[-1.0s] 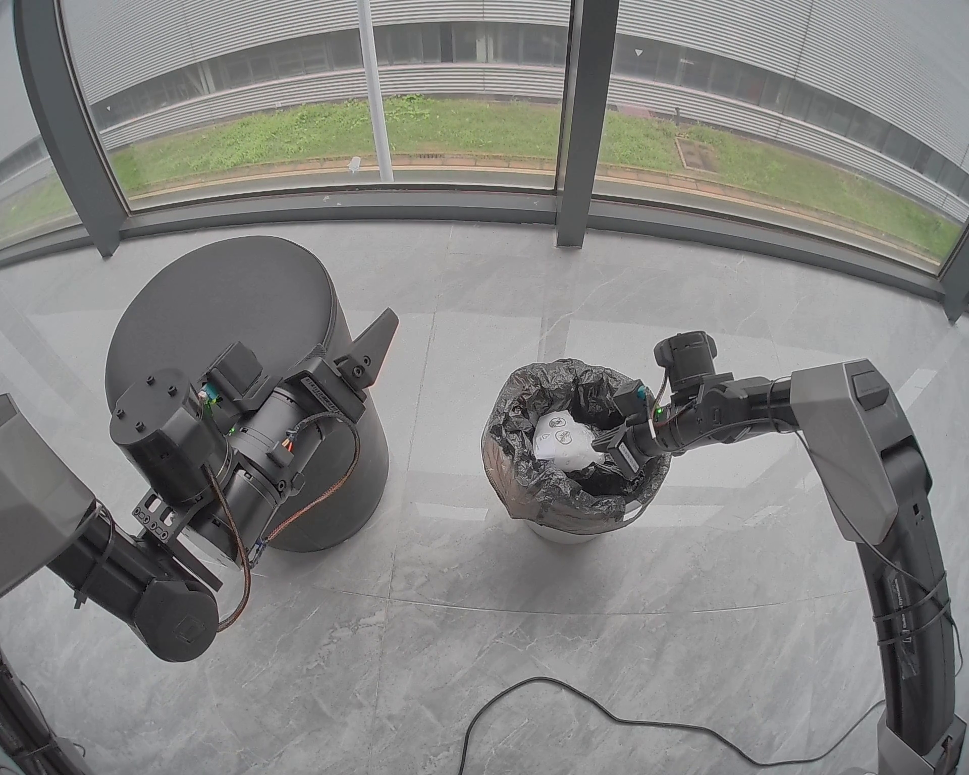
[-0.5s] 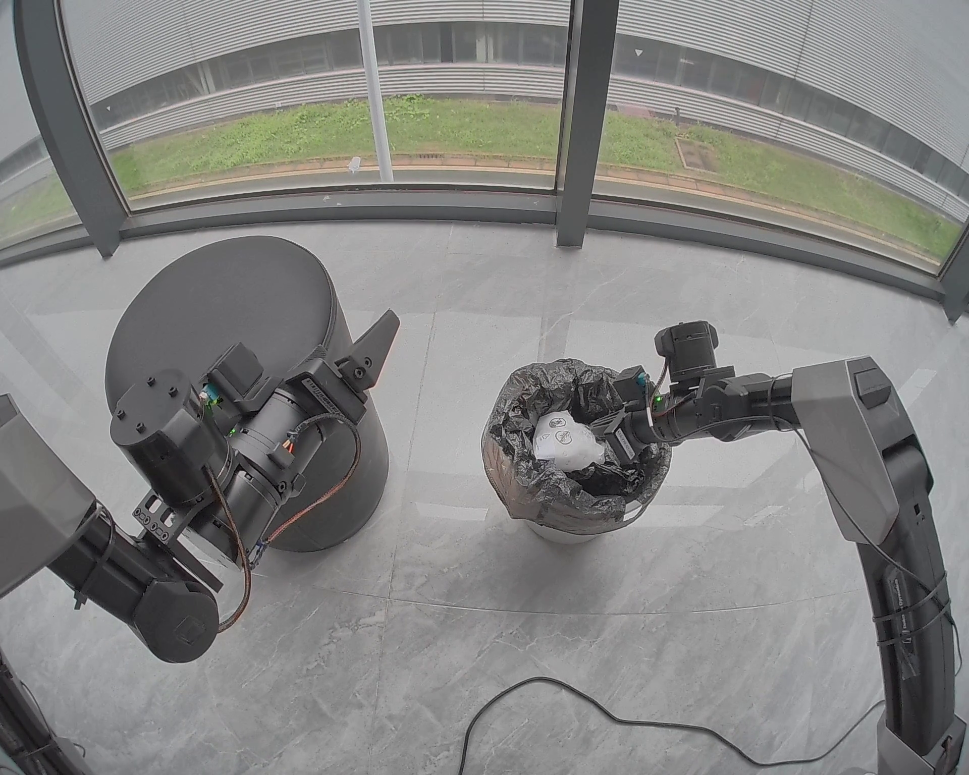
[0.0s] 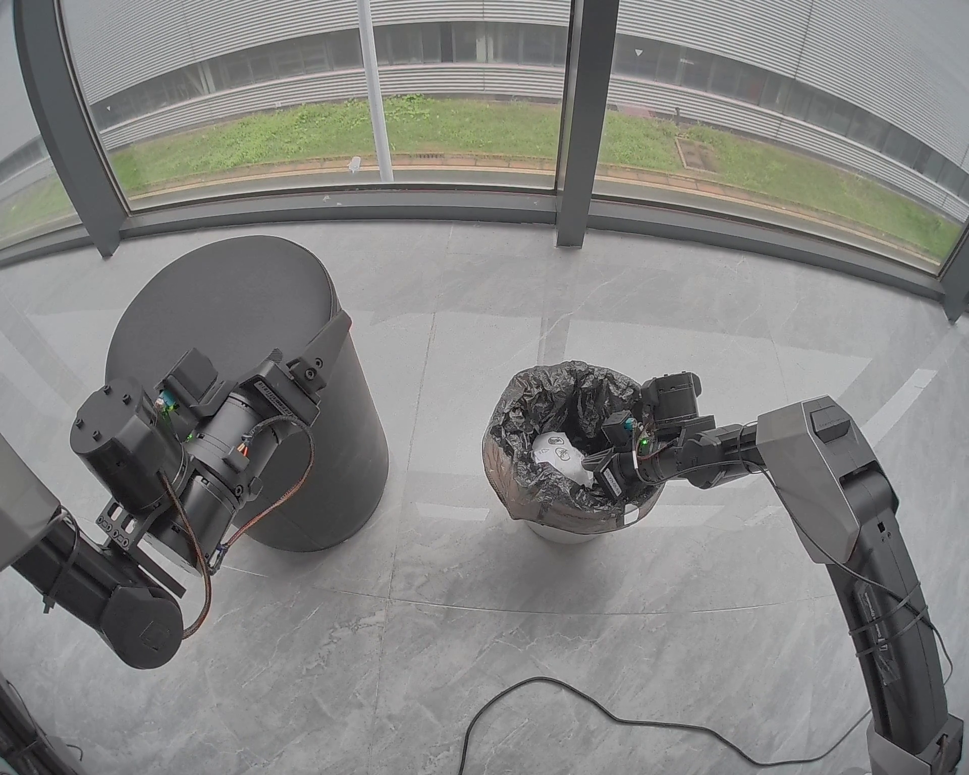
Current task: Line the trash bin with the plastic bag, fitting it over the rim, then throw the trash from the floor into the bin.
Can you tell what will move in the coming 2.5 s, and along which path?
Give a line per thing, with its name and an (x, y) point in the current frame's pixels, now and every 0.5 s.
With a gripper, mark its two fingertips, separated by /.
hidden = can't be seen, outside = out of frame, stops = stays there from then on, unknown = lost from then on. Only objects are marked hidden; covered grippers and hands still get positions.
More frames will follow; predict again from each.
robot's left gripper: (282, 351)/(344, 316) (278, 346)/(340, 311) (268, 343)/(331, 310) (167, 367)/(224, 340) (72, 435)/(126, 424) (48, 587)/(110, 605)
robot's right gripper: (585, 460)/(587, 458) (615, 386)/(617, 384) (709, 369)/(711, 368) (917, 314)/(918, 313) outside (965, 573)/(967, 570)

